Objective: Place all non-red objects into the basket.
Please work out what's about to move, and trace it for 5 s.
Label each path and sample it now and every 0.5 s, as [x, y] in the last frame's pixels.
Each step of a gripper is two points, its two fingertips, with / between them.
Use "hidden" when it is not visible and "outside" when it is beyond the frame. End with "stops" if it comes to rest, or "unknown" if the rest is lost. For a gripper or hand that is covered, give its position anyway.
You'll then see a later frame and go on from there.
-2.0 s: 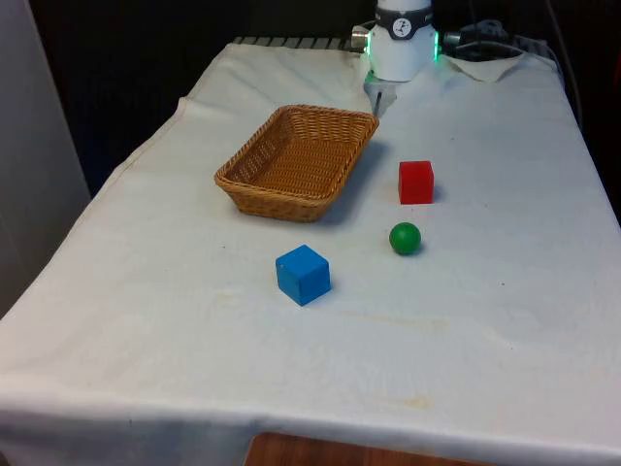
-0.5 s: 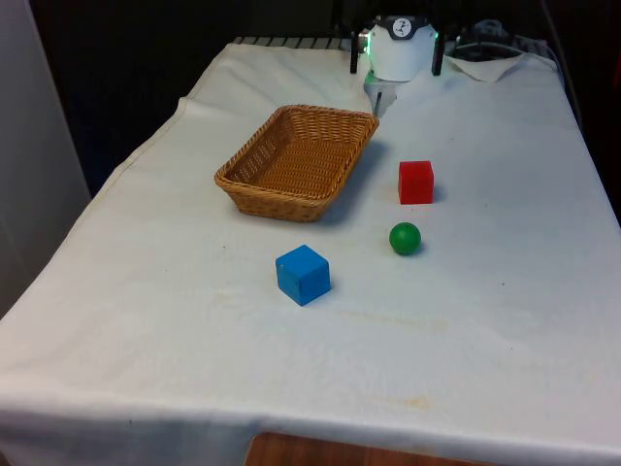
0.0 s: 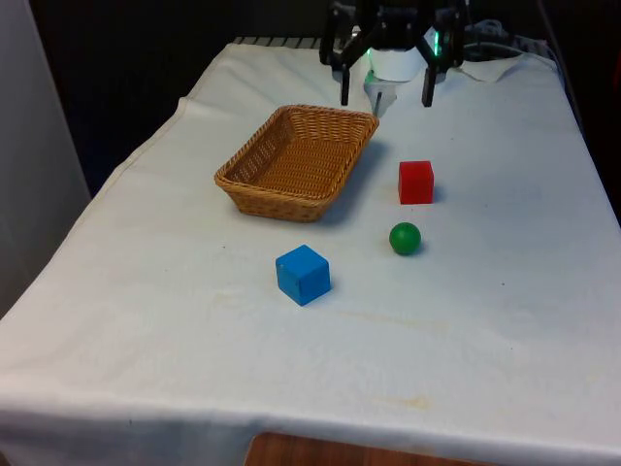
black two-finger gripper: [344, 105]/[427, 106] [339, 121]/[418, 119] [343, 141]/[419, 132] [343, 160]/[414, 147] [334, 185]/[400, 169] [320, 214]/[383, 194] [311, 239]/[371, 215] [299, 257]/[357, 229] [288, 271]/[345, 242] [277, 284]/[334, 255] [269, 291]/[325, 261]

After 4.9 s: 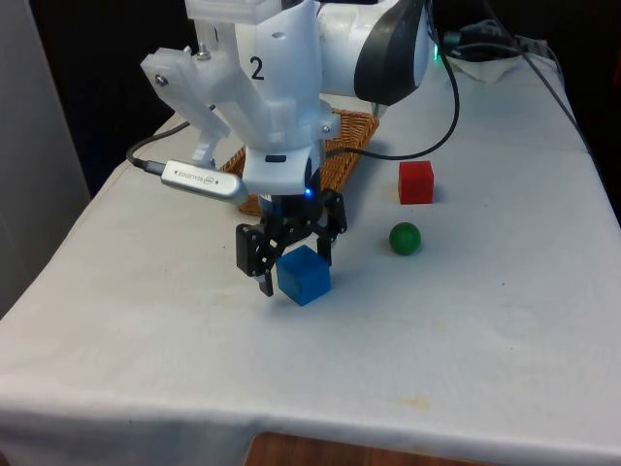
blue cube: [303, 275] [302, 253] [302, 232] [302, 211] [304, 180] [303, 149] [300, 133] [299, 129] [305, 121] [312, 113] [316, 110]
black two-finger gripper: [268, 295]/[325, 265] [272, 273]/[323, 245] [276, 250]/[321, 226] [280, 228]/[318, 206] [282, 197]/[322, 176] [281, 165]/[323, 147] [278, 148]/[323, 132] [277, 145]/[324, 132] [283, 137]/[330, 125] [291, 128]/[338, 116] [296, 124]/[342, 114]

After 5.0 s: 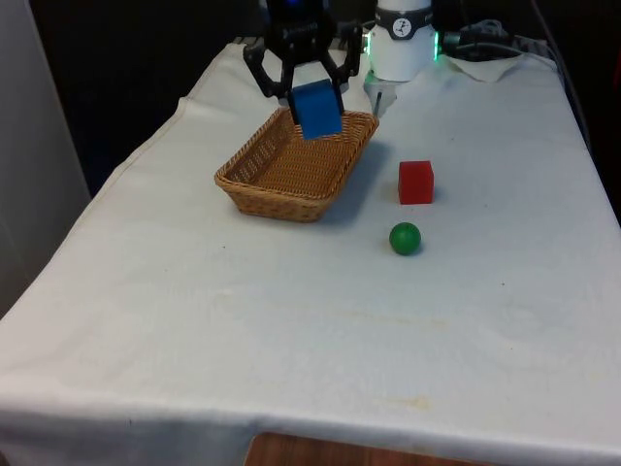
blue cube: [316, 110] [306, 126] [299, 129] [302, 129] [307, 130] [315, 126] [311, 127] [295, 128] [293, 136] [295, 148] [297, 153]
black two-finger gripper: [296, 124]/[342, 114] [284, 139]/[330, 132] [278, 140]/[323, 136] [282, 139]/[325, 136] [287, 141]/[329, 138] [296, 137]/[337, 134] [292, 137]/[332, 135] [276, 136]/[314, 135] [274, 143]/[312, 142] [277, 154]/[314, 153] [274, 155]/[319, 155]

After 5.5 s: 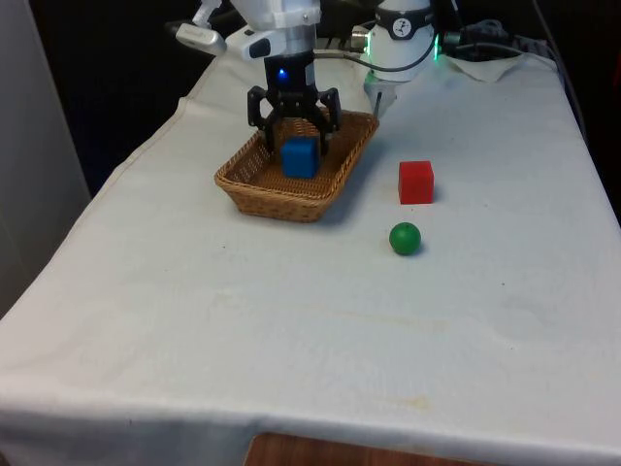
black two-finger gripper: [271, 152]/[324, 154] [278, 142]/[333, 144] [295, 116]/[353, 115] [312, 105]/[376, 98] [334, 109]/[401, 101] [359, 127]/[428, 118] [385, 152]/[456, 143] [398, 171]/[470, 163] [401, 192]/[473, 185] [394, 219]/[464, 215] [368, 234]/[437, 234]

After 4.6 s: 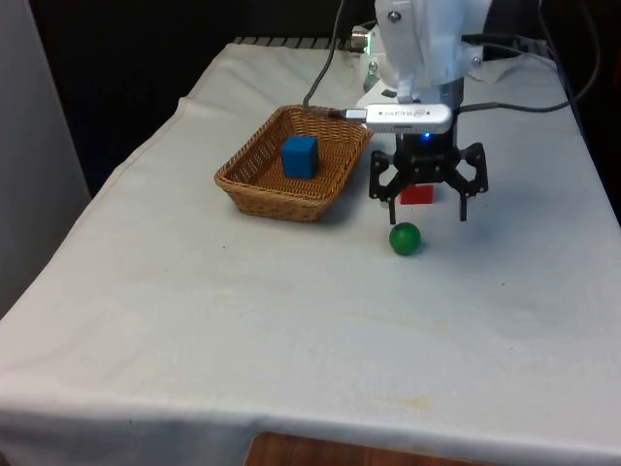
green ball: [405, 239] [405, 239] [401, 237] [403, 238] [405, 239] [405, 239] [405, 220] [406, 197] [401, 172] [381, 159] [360, 145]
black two-finger gripper: [393, 224]/[463, 220] [362, 237]/[431, 237] [357, 236]/[426, 235] [370, 238]/[439, 236] [380, 241]/[448, 239] [380, 250]/[436, 248] [382, 234]/[431, 232] [386, 212]/[429, 210] [383, 189]/[422, 186] [363, 175]/[401, 172] [343, 162]/[380, 158]

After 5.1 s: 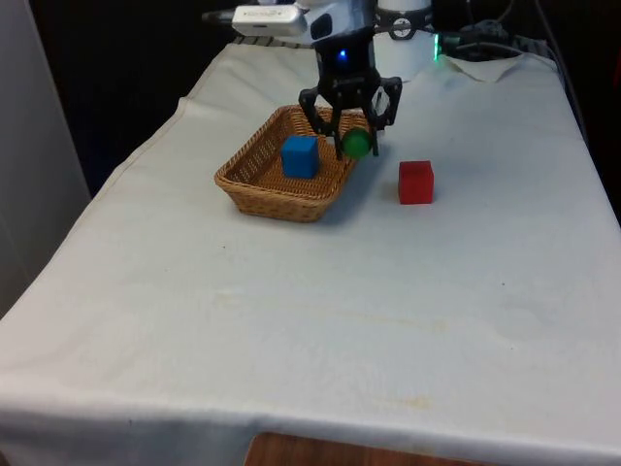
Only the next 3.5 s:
green ball: [356, 143] [326, 144] [297, 152] [289, 168] [286, 175] [290, 181] stops
black two-finger gripper: [339, 159]/[376, 155] [310, 159]/[344, 155] [280, 166]/[314, 163] [273, 179]/[305, 176] [267, 183]/[304, 181] [256, 176]/[316, 174] [262, 162]/[324, 158] [270, 152]/[334, 145]

